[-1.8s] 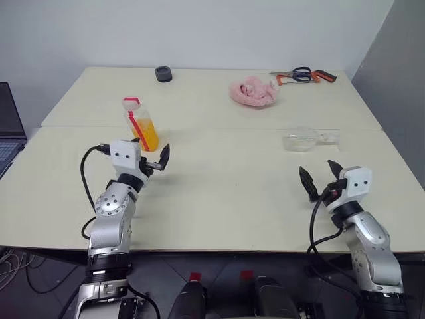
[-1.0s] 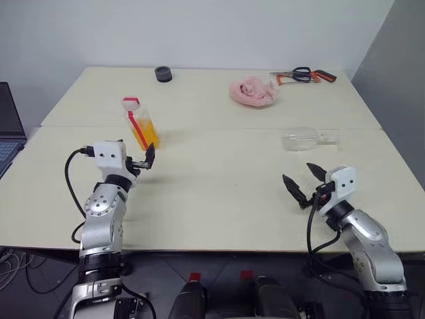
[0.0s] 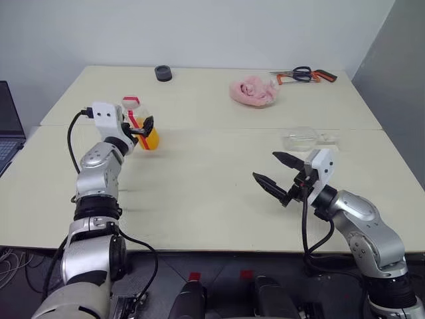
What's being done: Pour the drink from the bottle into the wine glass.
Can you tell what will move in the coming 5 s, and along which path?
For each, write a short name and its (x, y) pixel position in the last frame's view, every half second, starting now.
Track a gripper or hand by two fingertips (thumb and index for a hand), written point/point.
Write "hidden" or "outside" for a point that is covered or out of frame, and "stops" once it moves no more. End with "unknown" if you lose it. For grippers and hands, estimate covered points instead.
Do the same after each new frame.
clear bottle of orange drink: (142, 126) (142, 126) (142, 126) (151, 121) (207, 140) (242, 156) (245, 160) stops
white bottle cap with red stripe: (131, 103) (131, 103) (133, 102) (141, 97) (203, 118) (242, 133) (246, 137) stops
left gripper: (121, 114)/(152, 116) (126, 109)/(157, 113) (130, 110)/(150, 113) (139, 108)/(158, 109) (200, 124)/(216, 132) (244, 140)/(252, 154) (248, 144)/(255, 159) stops
right gripper: (252, 173)/(272, 153) (247, 175)/(266, 154) (245, 176)/(264, 155) (246, 176)/(264, 155) (255, 178)/(274, 154) (254, 165)/(275, 142) (237, 144)/(261, 122) (228, 142)/(252, 121) (232, 140)/(246, 127) (232, 140)/(247, 126) (231, 138)/(254, 123)

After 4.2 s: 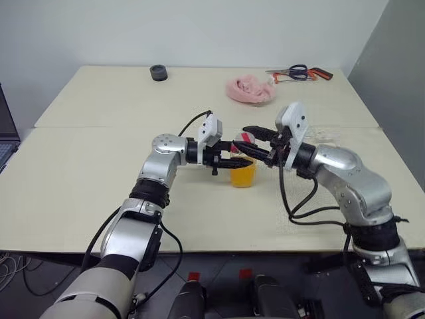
right gripper: (232, 142)/(242, 128) (232, 139)/(250, 125) (231, 137)/(257, 121) (234, 137)/(259, 122) (235, 139)/(249, 124) (237, 142)/(248, 126) (236, 141)/(257, 124) (236, 137)/(253, 128) (234, 140)/(245, 129) (234, 144)/(245, 127) (236, 142)/(259, 121)

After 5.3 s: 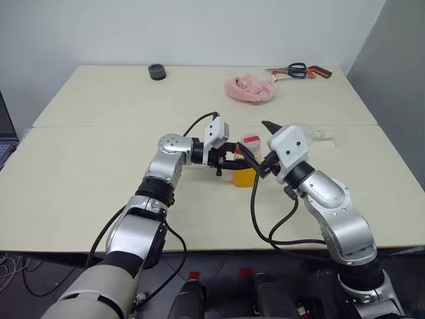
right gripper: (238, 142)/(262, 121) (243, 146)/(268, 126) (239, 145)/(264, 126) (236, 143)/(260, 126) (236, 141)/(253, 128) (237, 140)/(245, 127) (240, 137)/(260, 116) (240, 137)/(266, 116) (240, 140)/(268, 119) (247, 143)/(276, 122) (244, 142)/(274, 120)

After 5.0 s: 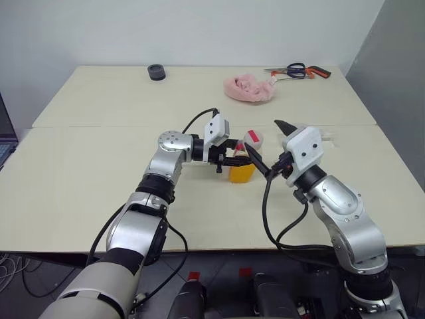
white bottle cap with red stripe: (253, 138) (253, 138) (253, 138) (252, 138) (251, 138) (251, 137) (252, 137) (253, 137) (253, 137) (254, 135) (278, 139)
right gripper: (244, 142)/(274, 120) (242, 140)/(272, 118) (252, 145)/(281, 124) (247, 144)/(276, 124) (243, 143)/(271, 124) (241, 142)/(268, 123) (239, 144)/(265, 126) (236, 142)/(261, 126) (238, 137)/(256, 126) (242, 131)/(256, 124) (266, 134)/(280, 129)

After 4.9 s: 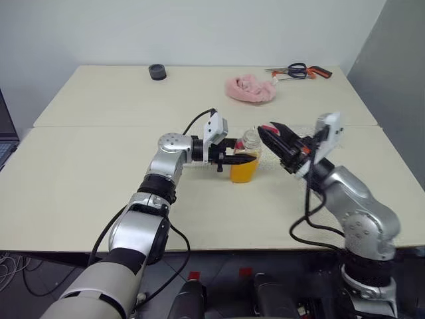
clear bottle of orange drink: (246, 157) (245, 154) (233, 145) (195, 125) (167, 119) (162, 120) stops
white bottle cap with red stripe: (269, 132) (315, 169) (331, 184) stops
left gripper: (250, 142)/(257, 158) (248, 139)/(256, 154) (233, 131)/(243, 144) (188, 112)/(204, 119) (157, 106)/(176, 109) (146, 112)/(174, 115) (142, 119)/(172, 123) (140, 128)/(169, 133) (161, 137)/(184, 150) (198, 143)/(211, 166) (215, 144)/(225, 171)
right gripper: (258, 126)/(270, 122) (301, 163)/(321, 161) (291, 172)/(314, 162) (233, 161)/(255, 143) (203, 158)/(223, 137) (200, 156)/(220, 135) (199, 157)/(220, 136) (214, 165)/(235, 145) (254, 176)/(276, 155) (302, 164)/(313, 141) (316, 146)/(319, 125)

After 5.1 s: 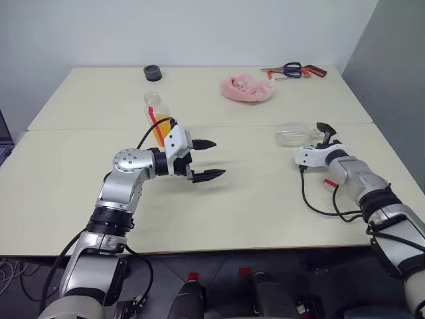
clear wine glass: (303, 135) (301, 134) (298, 130) (296, 129) (296, 129) (296, 129) (296, 129) (299, 132) (299, 132) (300, 133) (283, 127)
left gripper: (216, 144)/(226, 171) (217, 142)/(226, 169) (215, 144)/(225, 171) (214, 145)/(224, 171) (212, 144)/(223, 170) (210, 145)/(222, 171) (211, 145)/(222, 170) (211, 145)/(221, 171) (211, 144)/(221, 169) (210, 144)/(221, 169) (198, 143)/(211, 165)
right gripper: (314, 144)/(317, 123) (313, 140)/(315, 125) (311, 136)/(313, 130) (307, 140)/(309, 133) (307, 143)/(312, 128) (310, 142)/(315, 127) (316, 139)/(322, 123) (318, 141)/(323, 124) (315, 144)/(321, 128) (316, 140)/(318, 130) (297, 137)/(300, 131)
human hand: outside outside outside outside outside outside (335, 118)/(323, 110) (358, 143)/(345, 134) outside outside outside

